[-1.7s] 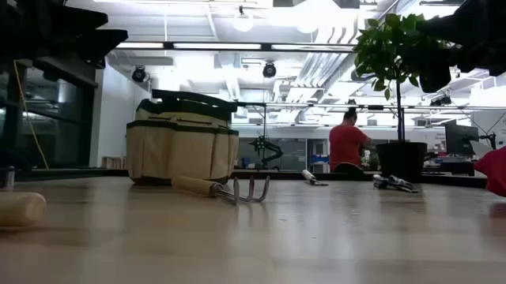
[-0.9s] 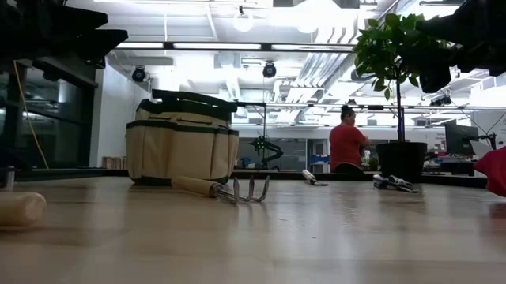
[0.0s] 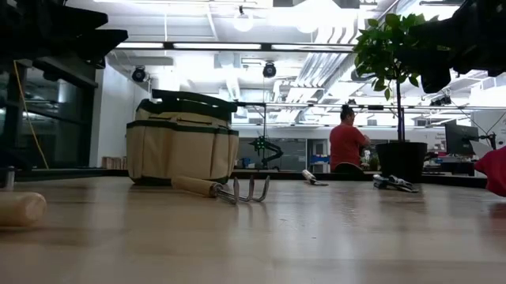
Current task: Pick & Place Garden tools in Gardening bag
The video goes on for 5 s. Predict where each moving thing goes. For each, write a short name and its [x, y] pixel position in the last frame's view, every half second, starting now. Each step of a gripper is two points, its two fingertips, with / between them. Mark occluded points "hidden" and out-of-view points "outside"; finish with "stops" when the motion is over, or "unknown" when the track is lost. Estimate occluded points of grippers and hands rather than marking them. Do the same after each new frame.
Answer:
red cloth pouch: [500, 171] [500, 171] [500, 171] [500, 171] [500, 171] [500, 171] [500, 171] [503, 169] [504, 165] [503, 164] [491, 163]
robot's right gripper: [410, 34]/[395, 53] [411, 30]/[396, 55] [390, 38]/[389, 63] [397, 60]/[406, 84] [475, 95]/[474, 119] [504, 129]/[490, 145] outside/[489, 163] outside outside outside [475, 136]/[475, 136]

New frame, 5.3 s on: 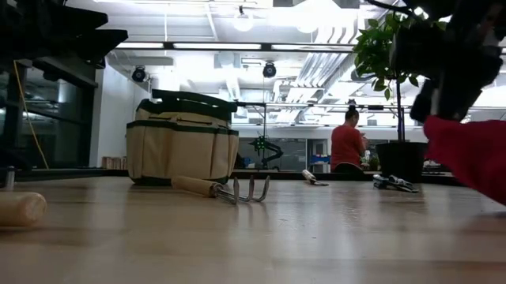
red cloth pouch: [476, 158] [410, 156] [360, 145] [347, 126] [325, 79] [317, 57] [311, 54] [310, 52] stops
robot's left gripper: [125, 34]/[106, 18] [125, 33]/[106, 18] [125, 32]/[106, 16] [125, 29]/[105, 11] [131, 26]/[114, 5] [174, 33]/[166, 15] [254, 35]/[258, 8] [291, 37]/[300, 9] [308, 44]/[322, 16] [312, 45]/[322, 21] [314, 42]/[317, 35]
robot's right gripper: [443, 120]/[443, 121] [392, 92]/[392, 92] [364, 85]/[364, 85] [348, 74]/[348, 74] [325, 29]/[324, 29] [319, 6]/[319, 6] [315, 4]/[315, 4] stops

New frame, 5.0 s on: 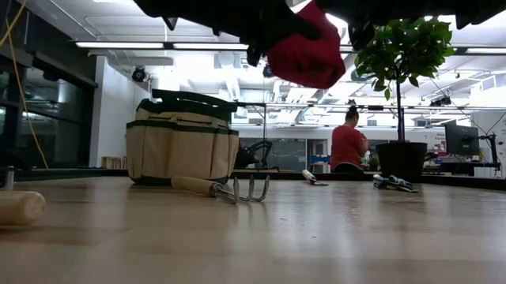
red cloth pouch: [308, 50] [304, 54] [282, 69] [249, 71] [215, 73] [182, 74] [180, 97] [177, 115] [175, 116] [173, 117] [172, 110]
beige and green gardening bag: [183, 141] [183, 141] [183, 141] [178, 141] [174, 142] [169, 142] stops
robot's left gripper: [314, 42]/[317, 35] [313, 44]/[315, 41] [290, 60]/[291, 59] [227, 63]/[229, 63] [215, 50]/[217, 50] [189, 73]/[191, 74] [182, 103]/[183, 104] [173, 112]/[174, 113] [171, 114]/[173, 115] [170, 112]/[174, 116] [171, 107]/[176, 110]
robot's right gripper: [315, 2]/[315, 2] [316, 2]/[316, 2] [315, 2]/[312, 19] [315, 7]/[313, 26] [315, 8]/[313, 27] [316, 9]/[313, 27] [316, 11]/[314, 29] [315, 15]/[314, 33] stops

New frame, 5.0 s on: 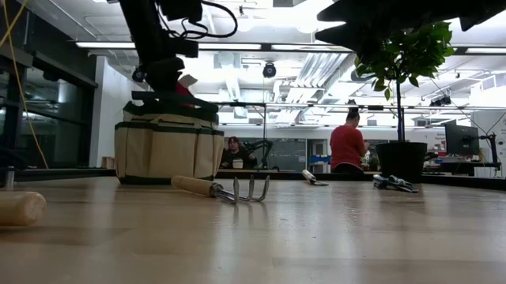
robot's left gripper: [171, 107]/[176, 110] [172, 107]/[174, 111] [175, 104]/[171, 113] [153, 90]/[156, 89] [106, 72]/[110, 63] [51, 88]/[49, 82] outside outside outside outside outside
robot's right gripper: [316, 19]/[315, 36] [317, 21]/[315, 38] [318, 26]/[316, 42] [318, 27]/[316, 44] [318, 28]/[317, 45] [318, 28]/[317, 45] [318, 28]/[317, 45] [319, 26]/[317, 43] [320, 24]/[317, 42] [323, 30]/[319, 48] [323, 31]/[319, 48]

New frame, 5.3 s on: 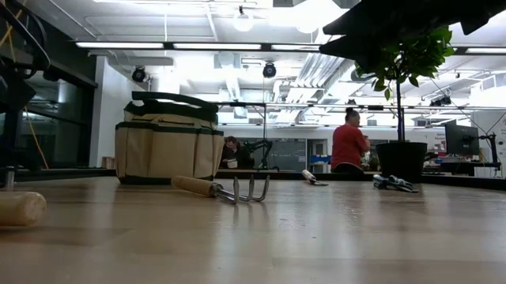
black pruning shears with strap: hidden hidden hidden [6, 183] [55, 126] [117, 57] [185, 13] [223, 24] [245, 17] [262, 46] [268, 41]
robot's left gripper: outside outside outside outside outside [92, 70]/[87, 71] [173, 38]/[170, 39] [205, 44]/[201, 48] [223, 27]/[219, 31] [238, 46]/[234, 49] [246, 41]/[242, 44]
robot's right gripper: [323, 32]/[319, 49] [323, 32]/[319, 49] [323, 32]/[319, 49] [323, 32]/[319, 49] [323, 32]/[319, 49] [323, 30]/[319, 48] [321, 20]/[317, 39] outside/[311, 21] outside outside/[266, 19] [257, 8]/[260, 31]

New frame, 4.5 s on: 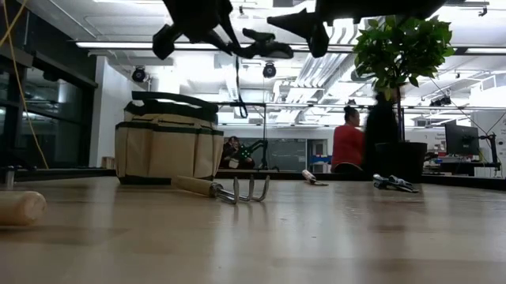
black pruning shears with strap: [262, 46] [268, 41] [273, 38] [277, 39] [281, 46] [284, 56] [283, 59] [285, 67] [292, 59] [299, 19] [308, 2]
robot's left gripper: [238, 46]/[234, 49] [246, 41]/[242, 44] [250, 41]/[246, 45] [250, 41]/[247, 45] [250, 41]/[246, 45] [250, 43]/[246, 46] [251, 39]/[244, 48] [239, 36]/[235, 44] [211, 41]/[208, 50] [211, 54]/[211, 59] [257, 1]/[260, 3]
robot's right gripper: outside/[266, 19] [257, 8]/[260, 31] [256, 16]/[258, 33] [254, 16]/[256, 30] [255, 21]/[256, 30] [256, 28]/[256, 34] [256, 27]/[256, 33] [256, 34]/[257, 39] [262, 30]/[263, 35] outside outside

